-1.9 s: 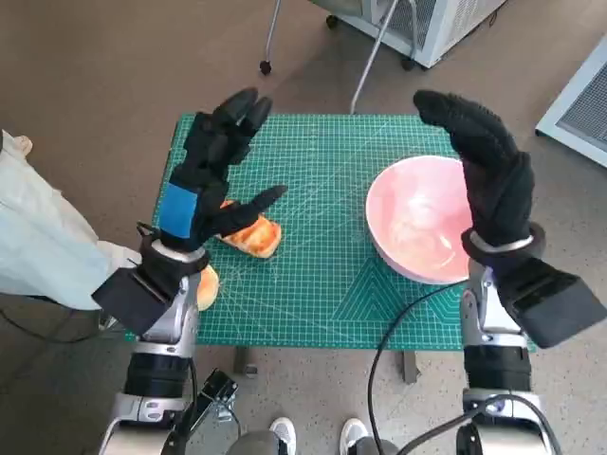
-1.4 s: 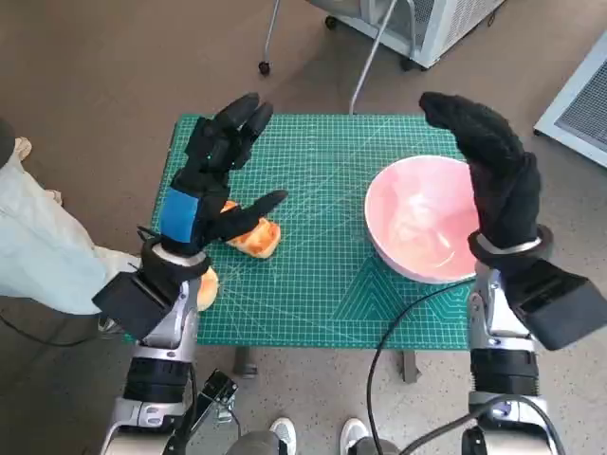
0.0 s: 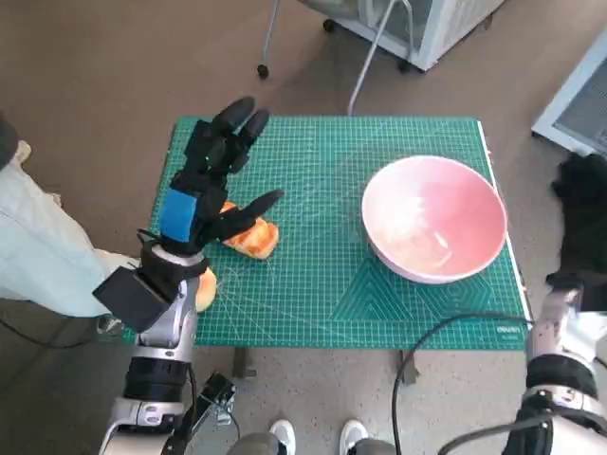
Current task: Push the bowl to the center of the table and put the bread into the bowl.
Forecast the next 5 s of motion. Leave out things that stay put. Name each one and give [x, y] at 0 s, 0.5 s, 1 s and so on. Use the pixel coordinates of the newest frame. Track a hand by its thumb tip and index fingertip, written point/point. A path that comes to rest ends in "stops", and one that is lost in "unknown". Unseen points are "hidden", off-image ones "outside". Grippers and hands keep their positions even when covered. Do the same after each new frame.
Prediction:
pink bowl: [435, 220] [435, 220] [401, 221] [372, 215] [348, 210] [341, 209] stops
left robot hand: [282, 192]/[266, 112] [271, 191]/[254, 108] [253, 190]/[236, 108] [238, 194]/[219, 114] [234, 194]/[210, 115] [214, 204]/[200, 119] [180, 194]/[198, 104] [200, 214]/[249, 147] [201, 227]/[260, 177] [205, 235]/[265, 191] [203, 243]/[261, 197]
right robot hand: [605, 180]/[575, 157] [578, 191]/[531, 175] [540, 173]/[494, 160] [515, 153]/[468, 140] [498, 142]/[448, 128] [509, 98]/[460, 91] [527, 65]/[443, 37] [533, 119]/[424, 64] [539, 131]/[424, 71] [543, 137]/[425, 74] [544, 140]/[428, 77]

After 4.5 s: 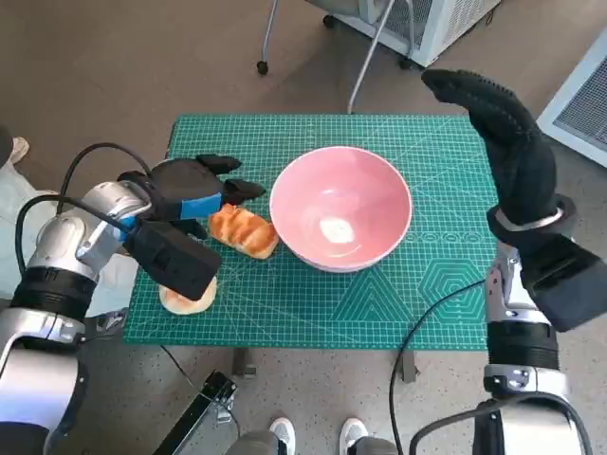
oblong bread loaf: [246, 229] [246, 229] [246, 229] [246, 229] [247, 229] [248, 215] [233, 150] [217, 85] [265, 122] [313, 160] [342, 188]
left robot hand: [205, 235]/[265, 191] [203, 243]/[261, 197] [214, 245]/[263, 205] [231, 247]/[275, 209] [240, 248]/[281, 214] [239, 234]/[277, 200] [226, 176]/[263, 131] [212, 118]/[249, 63] [259, 150]/[297, 103] [306, 182]/[345, 144] [315, 204]/[357, 167]
right robot hand: [543, 137]/[425, 74] [544, 140]/[428, 77] [549, 142]/[433, 75] [551, 145]/[435, 78] [553, 150]/[437, 85] [553, 161]/[438, 90] [554, 158]/[440, 89] [555, 155]/[441, 87] [557, 157]/[443, 89] [560, 159]/[445, 91] [561, 160]/[445, 92]

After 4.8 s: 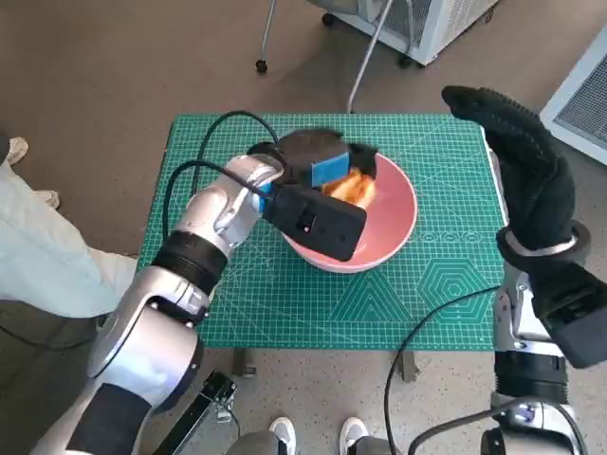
oblong bread loaf: [341, 182] [343, 197] [344, 211] [345, 220] stops
round bread bun: [190, 285] [190, 285] [190, 285] [190, 285] [190, 285] [190, 285] [190, 285] [195, 281] [193, 269] [184, 199] [243, 189]
left robot hand: [334, 202]/[374, 169] [286, 206]/[332, 163] [239, 211]/[291, 158] [169, 243]/[223, 182] [153, 284]/[204, 216] [161, 308]/[211, 242] [177, 313]/[227, 257] [186, 307]/[237, 264] [188, 295]/[229, 260] [182, 226]/[216, 180] [238, 215]/[279, 172]
right robot hand: [561, 160]/[446, 92] [561, 160]/[445, 92] [560, 159]/[444, 93] [558, 156]/[441, 92] [550, 150]/[430, 91] [551, 144]/[426, 88] [556, 143]/[428, 87] [559, 146]/[432, 88] [561, 150]/[436, 92] [560, 149]/[434, 89] [558, 147]/[433, 88]

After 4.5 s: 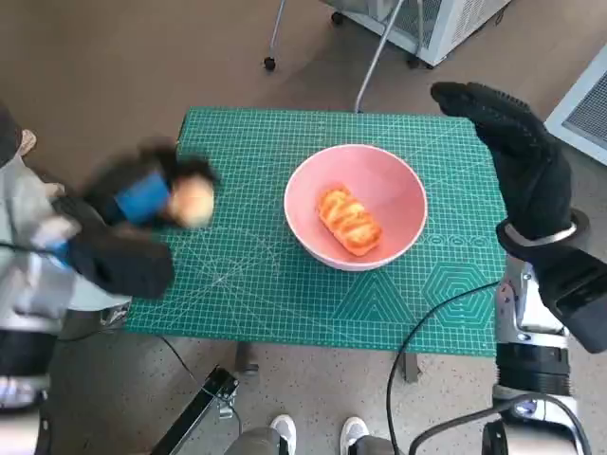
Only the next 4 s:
round bread bun: [184, 199] [243, 189] [301, 179] [344, 184] [329, 235] stops
left robot hand: [182, 226]/[216, 180] [238, 215]/[279, 172] [295, 204]/[341, 163] [339, 195]/[393, 154] [338, 194]/[400, 144] [341, 185]/[388, 134] [320, 161]/[340, 95] [303, 150]/[302, 70] [291, 160]/[278, 68]
right robot hand: [560, 149]/[434, 89] [558, 147]/[433, 88] [557, 145]/[432, 87] [557, 144]/[432, 86] [560, 146]/[436, 84] [559, 143]/[437, 82] [560, 131]/[439, 69] [559, 123]/[440, 58] [555, 119]/[440, 53]

